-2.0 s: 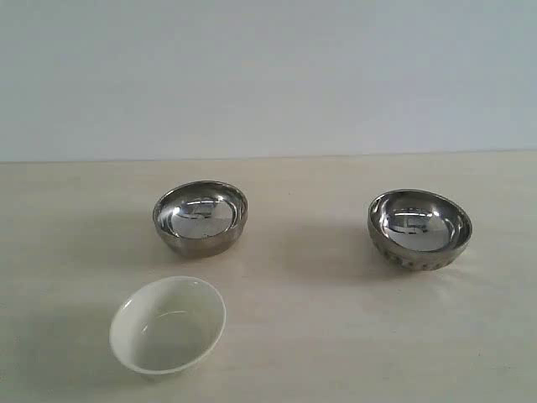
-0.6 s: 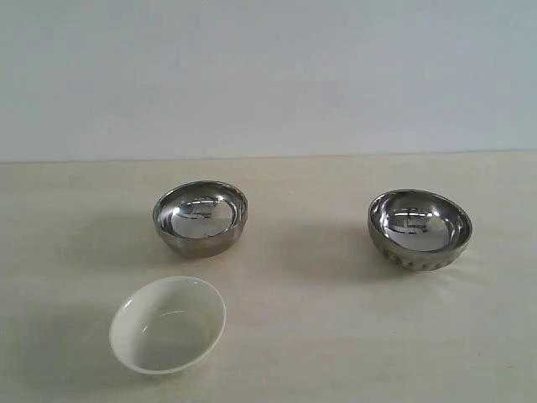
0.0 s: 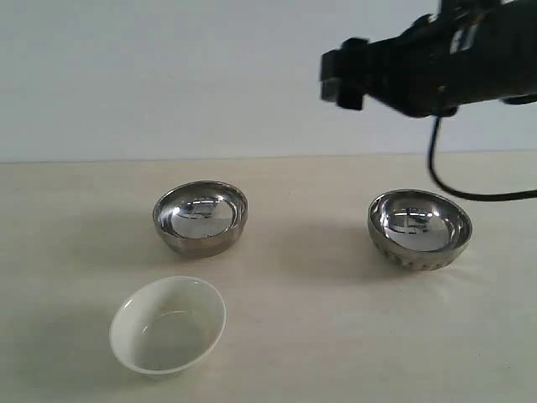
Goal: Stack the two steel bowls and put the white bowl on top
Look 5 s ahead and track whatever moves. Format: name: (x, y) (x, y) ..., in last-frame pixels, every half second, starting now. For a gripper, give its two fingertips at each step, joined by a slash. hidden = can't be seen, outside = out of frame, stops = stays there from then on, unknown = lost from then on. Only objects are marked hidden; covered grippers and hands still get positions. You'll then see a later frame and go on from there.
smooth steel bowl: (201, 218) (201, 218) (201, 218) (201, 218) (196, 221) (189, 196) (189, 127) (303, 208) (315, 296) (305, 317) (300, 306)
robot's right gripper: (328, 90)/(389, 95) (228, 174)/(279, 174) (212, 214)/(251, 214) (207, 218)/(244, 220) (214, 225)/(236, 227) (213, 204)/(229, 206) (219, 112)/(238, 114) (331, 192)/(350, 191) (340, 272)/(359, 269) (327, 291)/(345, 287) (322, 282)/(341, 279)

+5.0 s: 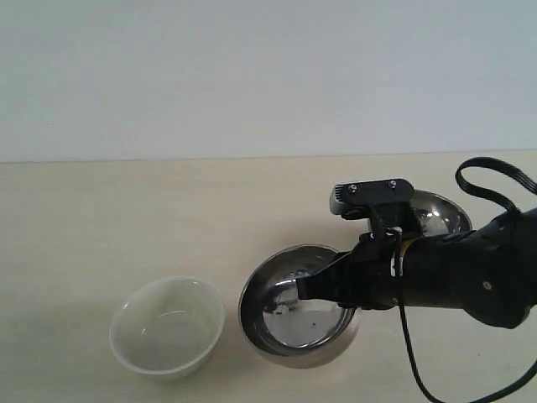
smooth steel bowl: (300, 306) (300, 306) (297, 311) (296, 311) (304, 315) stops
steel bowl with dimpled base: (420, 229) (420, 229) (420, 229) (420, 229) (420, 229) (420, 229) (420, 229) (420, 229) (424, 229) (412, 215) (379, 218)
robot's right gripper: (322, 282)/(341, 279) (324, 283)/(342, 281) (321, 291)/(340, 289) (321, 293)/(339, 291) (308, 288)/(344, 284) (285, 200)/(320, 193) (453, 176)/(493, 182) (467, 224)/(506, 231) (453, 239)/(489, 247) (433, 232)/(438, 233) (443, 179)/(448, 180)

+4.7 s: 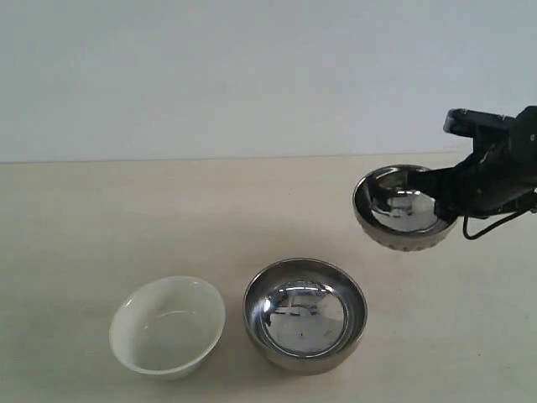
steel bowl with dimpled base: (405, 207) (362, 226) (325, 244) (313, 264) (302, 284) (299, 298) stops
robot's right gripper: (438, 211)/(443, 212) (411, 187)/(415, 187) (353, 237)/(357, 237) (356, 268)/(360, 267) (327, 273)/(332, 272) (326, 284)/(330, 283) (316, 282)/(341, 276) (312, 263)/(338, 256) (308, 235)/(308, 235) (296, 237)/(296, 237) (180, 240)/(216, 221)

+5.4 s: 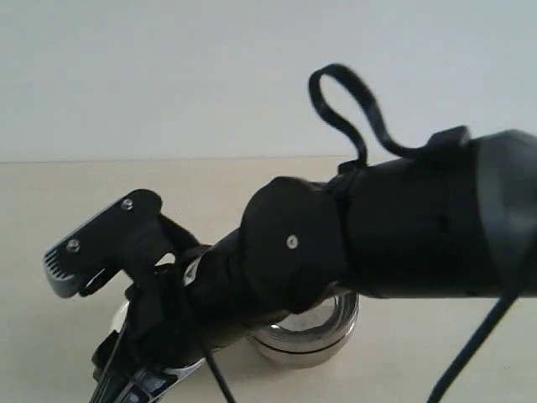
white ceramic bowl: (168, 327) (168, 327) (168, 327) (171, 323) (184, 269) (271, 234) (374, 218) (463, 248) (360, 259) (304, 271) (297, 289)
robot's right gripper: (99, 383)/(137, 338) (99, 380)/(127, 337) (123, 398)/(150, 358) (132, 376)/(134, 373) (124, 314)/(124, 314) (210, 257)/(210, 256) (326, 222)/(327, 222) (387, 253)/(388, 252) (281, 270)/(281, 269) (263, 287)/(264, 287) (250, 303)/(258, 298)

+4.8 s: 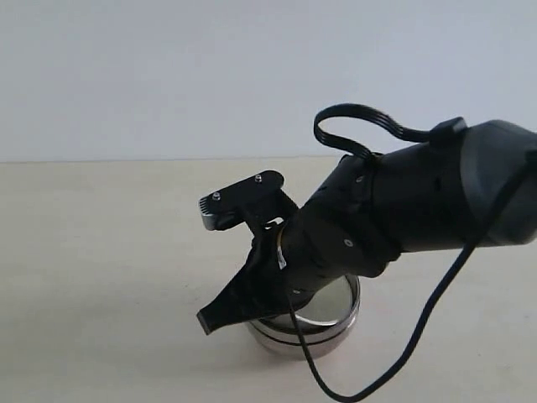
white ceramic bowl: (300, 288) (293, 290) stops
robot's right gripper: (254, 299)/(254, 299) (239, 307)/(267, 289) (224, 246)/(255, 229) (225, 226)/(256, 211) (236, 214)/(236, 214) (234, 213)/(235, 213) (219, 248)/(219, 248) (220, 282)/(221, 281) (245, 266)/(246, 266) (235, 259)/(236, 259) (236, 255)/(236, 255)

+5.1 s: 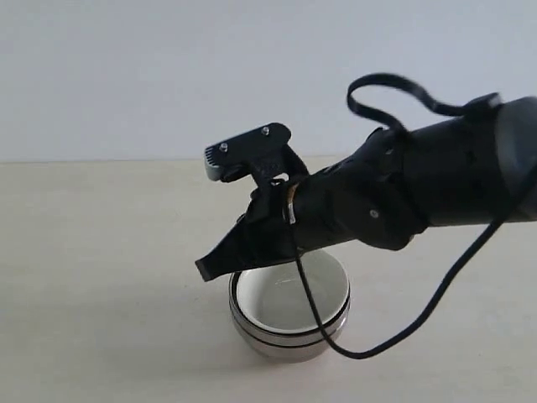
robot's right gripper: (241, 244)/(241, 244) (350, 252)/(350, 252) (339, 281)/(339, 281) (326, 252)/(326, 252) (368, 170)/(369, 170) outside outside stops

